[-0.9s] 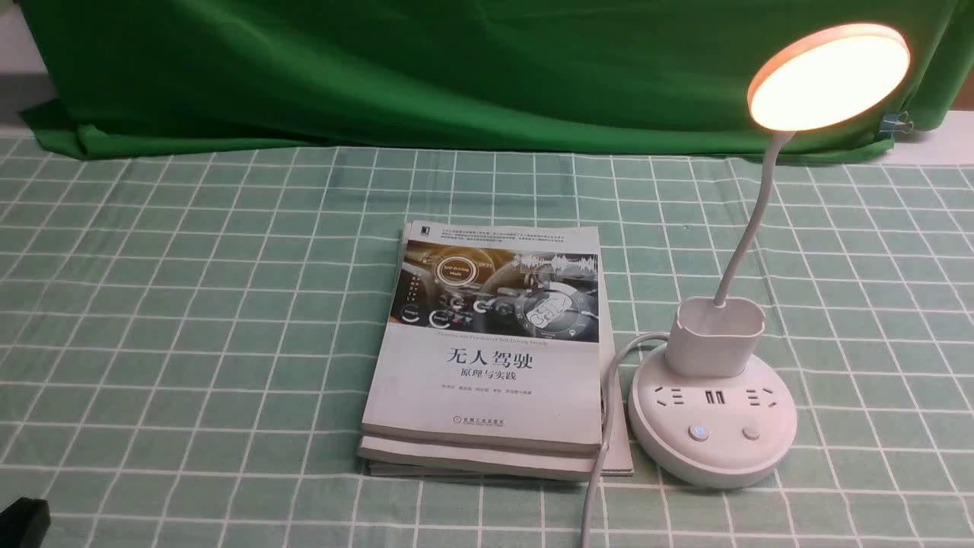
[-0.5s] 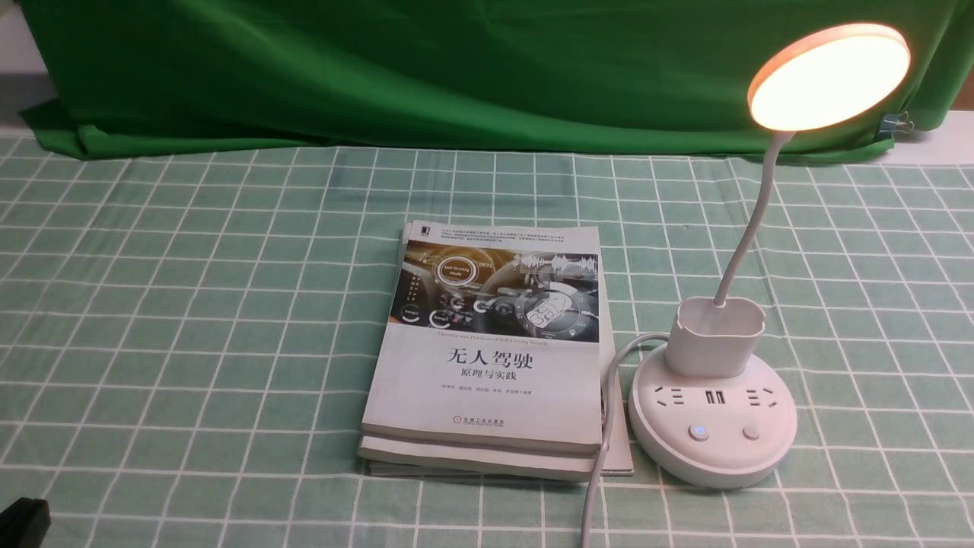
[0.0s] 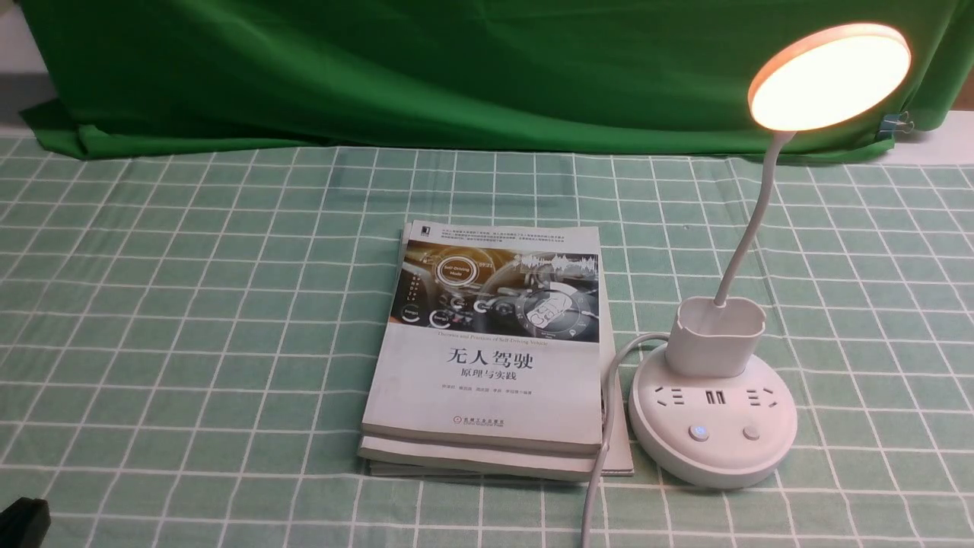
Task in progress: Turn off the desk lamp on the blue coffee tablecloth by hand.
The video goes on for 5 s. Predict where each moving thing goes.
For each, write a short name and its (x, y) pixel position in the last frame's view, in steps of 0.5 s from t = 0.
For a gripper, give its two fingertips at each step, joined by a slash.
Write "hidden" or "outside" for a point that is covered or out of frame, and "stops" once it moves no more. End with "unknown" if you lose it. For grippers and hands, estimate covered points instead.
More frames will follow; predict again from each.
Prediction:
right gripper: outside outside (910, 473)/(901, 429) (800, 449)/(793, 426) (758, 420)/(750, 402) (756, 425)/(749, 406) (750, 439)/(742, 423) (748, 439)/(740, 424) (749, 426)/(743, 409) (746, 432)/(738, 417) (752, 403)/(746, 385)

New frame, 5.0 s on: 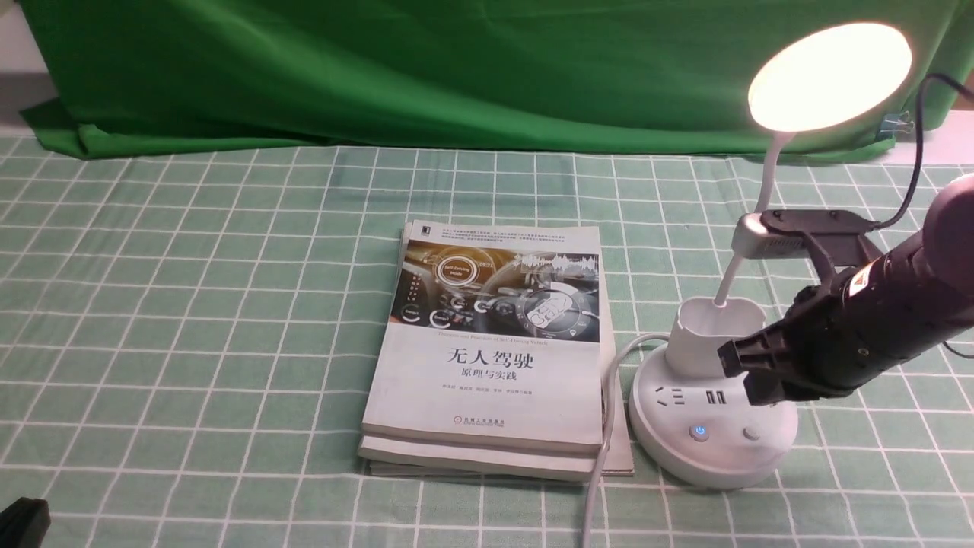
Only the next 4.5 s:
right gripper: (752, 403)/(746, 385) (782, 414)/(774, 391) (811, 426)/(802, 396) (888, 411)/(882, 384) (940, 399)/(937, 374) outside outside outside outside outside

